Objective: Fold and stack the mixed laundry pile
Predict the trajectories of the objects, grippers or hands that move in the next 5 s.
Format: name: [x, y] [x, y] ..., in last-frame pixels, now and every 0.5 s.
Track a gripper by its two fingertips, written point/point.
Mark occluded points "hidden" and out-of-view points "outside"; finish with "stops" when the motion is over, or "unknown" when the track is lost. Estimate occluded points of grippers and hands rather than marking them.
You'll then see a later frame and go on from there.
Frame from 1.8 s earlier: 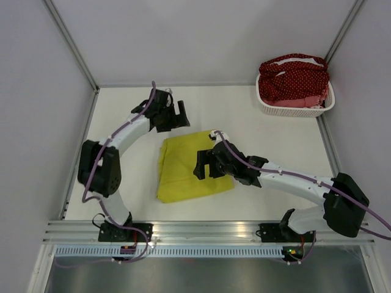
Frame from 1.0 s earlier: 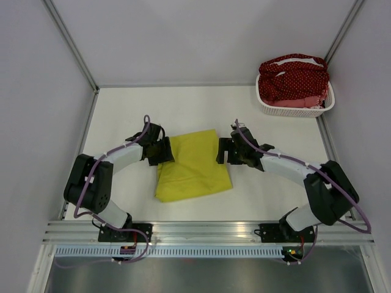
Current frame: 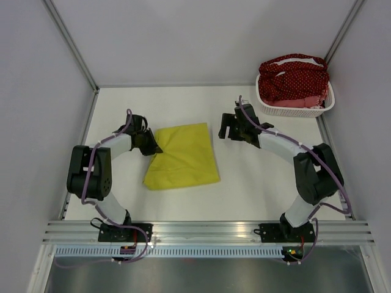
folded yellow cloth: [183, 157] [163, 125] [142, 113] [130, 110] [124, 109] stops
red polka-dot skirt: [294, 78] [294, 78] [294, 78] [294, 78] [294, 78] [294, 78] [294, 78] [294, 78] [289, 63] [225, 93] [182, 136]
robot's left gripper: [161, 151]/[161, 151] [143, 119]/[143, 119] [118, 103]/[118, 103] [109, 99]/[110, 99] [94, 93]/[113, 93] [120, 68]/[140, 66] [139, 118]/[156, 112] [139, 121]/[156, 114] [145, 128]/[161, 121] [145, 133]/[160, 126] [137, 150]/[153, 141]
robot's right gripper: [220, 134]/[236, 135] [232, 125]/[249, 126] [238, 125]/[256, 127] [241, 129]/[259, 132] [243, 125]/[262, 127] [273, 87]/[293, 93] [266, 84]/[284, 86] [269, 91]/[269, 91] [279, 54]/[279, 54] [215, 43]/[215, 43] [239, 148]/[254, 152]

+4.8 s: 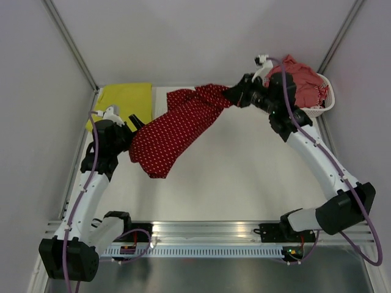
red polka-dot skirt: [176, 126] [190, 149] [198, 163] [198, 163] [198, 163] [197, 162] [194, 151] [189, 120] [201, 153] [207, 166] [210, 167]
robot's left gripper: [138, 137]/[154, 129] [143, 165]/[159, 155] [153, 179]/[168, 172] [164, 176]/[164, 176] [164, 174]/[164, 174] [164, 174]/[164, 174] [155, 143]/[155, 143] [120, 107]/[120, 107] [139, 106]/[139, 106] [150, 136]/[169, 129] [160, 145]/[177, 138]
robot's right gripper: [223, 93]/[225, 93] [244, 141]/[262, 143] [232, 139]/[250, 137] [211, 127]/[228, 121] [184, 131]/[198, 122] [192, 130]/[192, 130] [201, 112]/[201, 112] [246, 88]/[246, 88] [258, 95]/[258, 95] [237, 124]/[256, 123] [233, 156]/[251, 157]

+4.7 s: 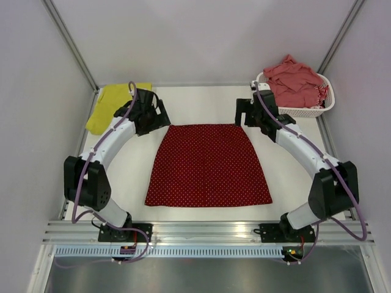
red polka-dot skirt: [208, 167] [211, 167] [213, 166] [216, 166] [214, 166] [213, 166] [213, 166] [208, 168] [202, 165] [200, 156] [205, 150]
robot's left gripper: [150, 132]/[169, 124] [165, 148]/[182, 142] [166, 162]/[182, 153] [172, 190]/[191, 184] [142, 183]/[158, 171] [152, 175]/[155, 173] [155, 172]/[155, 172] [151, 175]/[151, 175] [139, 170]/[139, 170] [151, 129]/[151, 129] [169, 111]/[169, 111]
robot's right gripper: [236, 119]/[256, 118] [231, 173]/[248, 174] [228, 145]/[246, 146] [221, 130]/[237, 126] [202, 179]/[218, 167] [200, 227]/[212, 208] [208, 231]/[214, 221] [212, 226]/[212, 226] [209, 207]/[209, 207] [228, 164]/[228, 164] [239, 152]/[239, 152]

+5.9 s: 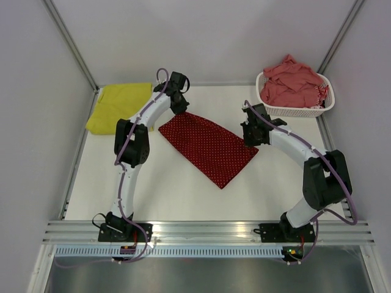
red polka-dot skirt: [209, 147] [209, 147] [209, 148] [208, 162] [207, 165] [206, 165] [207, 165] [209, 165] [205, 164] [199, 164] [197, 164]
robot's left gripper: [184, 111]/[184, 111] [178, 117]/[194, 108] [179, 131]/[195, 124] [174, 163]/[192, 156] [160, 164]/[179, 157] [153, 168]/[168, 164] [167, 164]/[167, 164] [170, 159]/[170, 159] [171, 154]/[171, 154] [165, 152]/[165, 152] [166, 151]/[166, 151]
robot's right gripper: [247, 144]/[247, 144] [240, 138]/[259, 137] [218, 157]/[235, 154] [221, 157]/[238, 154] [223, 159]/[241, 156] [224, 161]/[241, 157] [224, 158]/[242, 154] [211, 166]/[227, 159] [194, 168]/[196, 167] [186, 169]/[199, 165] [226, 165]/[242, 163]

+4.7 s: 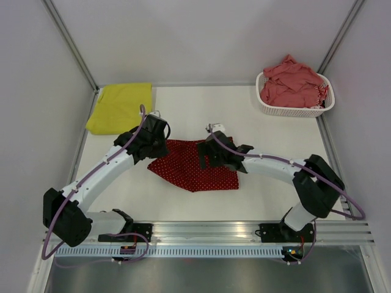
red polka-dot skirt: [197, 164] [197, 164] [203, 164] [210, 165] [214, 166] [216, 166] stops
robot's left gripper: [165, 152]/[165, 152] [167, 151]/[167, 151] [180, 149]/[180, 149] [208, 149]/[208, 149] [223, 152]/[223, 152] [227, 159]/[229, 159] [227, 153]/[248, 154] [168, 150]/[189, 143] [152, 164]/[171, 155] [151, 165]/[171, 156] [178, 149]/[197, 148]
robot's right gripper: [201, 162]/[219, 158] [230, 166]/[240, 165] [230, 167]/[232, 167] [229, 168]/[231, 168] [233, 168]/[235, 168] [237, 169]/[238, 169] [246, 164]/[256, 165] [225, 159]/[245, 156] [208, 161]/[226, 154] [224, 170]/[243, 165] [230, 183]/[251, 183]

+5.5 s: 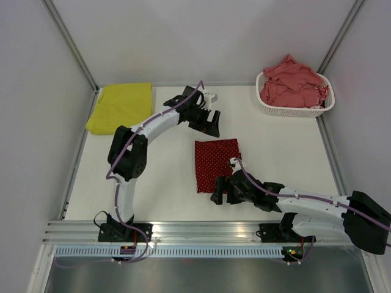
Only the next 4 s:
red polka-dot skirt: [218, 166] [216, 166] [204, 169] [202, 169] [205, 169] [206, 167] [201, 163] [182, 143] [164, 121]
robot's left gripper: [205, 131]/[219, 136] [197, 153]/[212, 154] [177, 183]/[193, 180] [169, 163]/[188, 160] [172, 166]/[188, 164] [185, 167]/[191, 166] [186, 163]/[186, 163] [173, 129]/[173, 129] [149, 103]/[149, 103]
robot's right gripper: [211, 198]/[228, 196] [217, 184]/[234, 184] [230, 168]/[247, 166] [218, 165]/[234, 163] [228, 173]/[237, 172] [226, 169]/[233, 168] [225, 170]/[234, 169] [221, 161]/[235, 158] [228, 159]/[243, 156]

